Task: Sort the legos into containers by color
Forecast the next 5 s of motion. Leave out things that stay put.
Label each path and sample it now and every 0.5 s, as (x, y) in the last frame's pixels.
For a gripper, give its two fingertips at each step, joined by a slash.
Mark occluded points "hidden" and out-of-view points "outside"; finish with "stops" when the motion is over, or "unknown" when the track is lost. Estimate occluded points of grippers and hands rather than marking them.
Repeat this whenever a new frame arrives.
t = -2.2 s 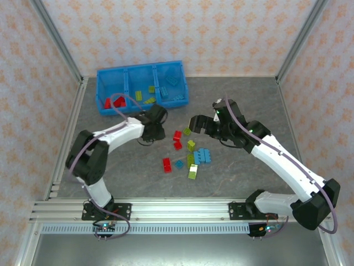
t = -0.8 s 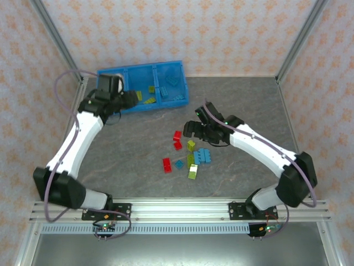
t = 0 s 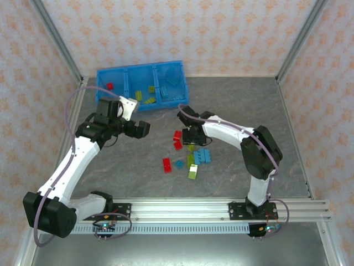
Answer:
green lego: (191, 146) (192, 140) (170, 112) hidden (149, 98) (149, 98) (149, 98) (149, 98) (149, 98) hidden (149, 98)
robot's left gripper: (130, 118)/(148, 126) (127, 117)/(146, 124) (101, 114)/(124, 113) (94, 114)/(118, 112) (94, 114)/(118, 112) (119, 120)/(138, 118) (166, 139)/(182, 138) (173, 146)/(183, 145) (171, 137)/(177, 136) (118, 90)/(123, 87) (108, 85)/(116, 80)
robot's right gripper: (188, 142)/(195, 142) (190, 133)/(194, 133) (157, 92)/(160, 92) (142, 90)/(147, 90) (143, 85)/(153, 83) (193, 115)/(208, 114) (203, 123)/(225, 126) (204, 126)/(226, 129) (194, 136)/(214, 137) (193, 134)/(212, 136) (195, 133)/(215, 137)

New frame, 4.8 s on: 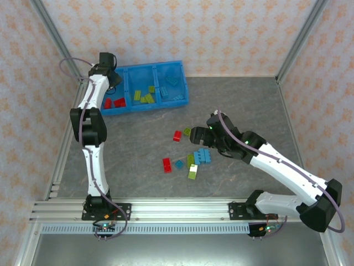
small square green lego: (187, 132) (187, 132) (187, 132) (187, 132) (188, 128) (191, 122) (195, 120) (194, 120) hidden hidden hidden
medium red lego: (177, 136) (177, 136) (177, 136) (177, 136) (168, 140) (154, 147) stops
robot's left gripper: (109, 85)/(113, 82) (107, 87)/(114, 81) (126, 113)/(137, 114) (131, 124)/(144, 132) (144, 129)/(154, 143) (133, 125)/(148, 142) (122, 123)/(141, 135) (133, 126)/(149, 142) (133, 126)/(149, 142) (95, 117)/(119, 116) (92, 122)/(115, 118)
robot's right gripper: (194, 134)/(214, 137) (197, 132)/(217, 136) (183, 121)/(203, 126) (183, 128)/(194, 133) (187, 125)/(191, 126) (148, 101)/(152, 101) (184, 111)/(200, 113) (190, 118)/(203, 122) (195, 120)/(200, 122) (143, 102)/(147, 102) (140, 95)/(146, 96)

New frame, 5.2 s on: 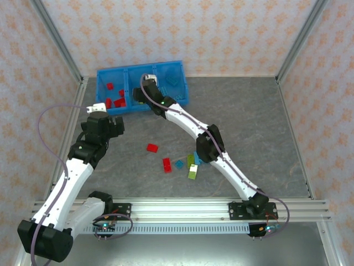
medium red lego: (152, 148) (152, 148) (152, 148) (153, 149) (143, 136) (128, 114) (113, 92) (110, 95) stops
robot's left gripper: (93, 122)/(116, 119) (100, 123)/(122, 120) (138, 149)/(150, 137) (148, 153)/(156, 142) (148, 147)/(150, 143) (106, 99)/(109, 95) (104, 81)/(108, 77) (102, 88)/(109, 82) (134, 96)/(146, 97) (150, 113)/(161, 122) (146, 113)/(159, 122)
robot's right gripper: (136, 91)/(147, 92) (141, 88)/(156, 88) (185, 123)/(206, 122) (189, 125)/(210, 124) (185, 128)/(205, 128) (177, 129)/(196, 129) (180, 130)/(199, 131) (185, 126)/(205, 128) (201, 140)/(218, 147) (205, 152)/(215, 159) (210, 155)/(218, 162)

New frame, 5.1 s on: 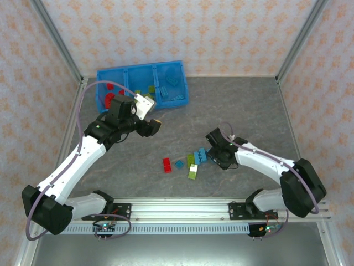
long blue lego: (211, 156) (211, 156) (210, 155) (209, 154) (208, 153) (208, 154) (204, 140) (194, 116) (172, 82) (169, 82) (165, 82)
robot's left gripper: (146, 112)/(159, 122) (145, 112)/(159, 122) (145, 112)/(158, 121) (145, 112)/(158, 122) (145, 112)/(158, 122) (144, 111)/(158, 121) (143, 111)/(157, 121) (137, 109)/(153, 118) (131, 107)/(147, 115) (131, 109)/(147, 113) (155, 150)/(169, 148)
robot's right gripper: (212, 155)/(221, 162) (206, 152)/(221, 161) (203, 147)/(215, 158) (204, 145)/(215, 158) (206, 143)/(215, 161) (208, 147)/(214, 161) (209, 149)/(214, 160) (194, 102)/(200, 113) (170, 74)/(179, 85) (173, 77)/(187, 88) (212, 123)/(231, 130)

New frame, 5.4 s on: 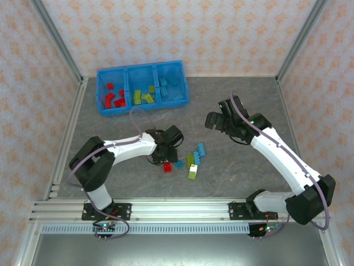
long red lego: (166, 165) (157, 153) (122, 106) (112, 90) stops
long blue lego: (201, 150) (201, 150) (201, 150) (201, 150) (201, 150) (202, 148) (203, 139) hidden hidden (174, 93) (174, 93)
robot's left gripper: (162, 161)/(173, 160) (161, 157)/(166, 156) (112, 95)/(117, 93) (102, 88)/(111, 84) (111, 87)/(120, 84) (141, 124)/(153, 132) (136, 121)/(152, 131) (121, 118)/(139, 126) (109, 119)/(128, 120) (130, 122)/(145, 126) (153, 129)/(163, 138)
robot's right gripper: (211, 121)/(232, 126) (205, 126)/(224, 131) (195, 130)/(212, 135) (198, 128)/(215, 135) (197, 135)/(214, 141) (197, 147)/(208, 150) (199, 122)/(203, 124) (170, 87)/(174, 87) (168, 87)/(179, 87) (193, 109)/(206, 111) (192, 151)/(203, 154)

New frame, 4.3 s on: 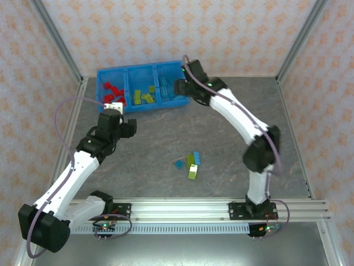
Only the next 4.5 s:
long blue lego: (197, 158) (197, 158) (197, 158) (199, 158) (199, 156) (200, 156) hidden hidden (165, 95) (165, 95)
robot's left gripper: (113, 120)/(131, 121) (152, 128)/(163, 136) (152, 129)/(163, 138) (151, 129)/(162, 138) (151, 129)/(162, 138) (150, 129)/(162, 138) (131, 119)/(149, 128) (122, 119)/(143, 126) (126, 122)/(145, 127) (164, 154)/(177, 162)
robot's right gripper: (178, 87)/(191, 88) (193, 143)/(205, 146) (195, 156)/(201, 158) (196, 154)/(204, 157) (196, 152)/(206, 154) (201, 153)/(206, 154) (176, 99)/(181, 99) (167, 88)/(175, 87) (172, 83)/(184, 84) (203, 126)/(223, 129)

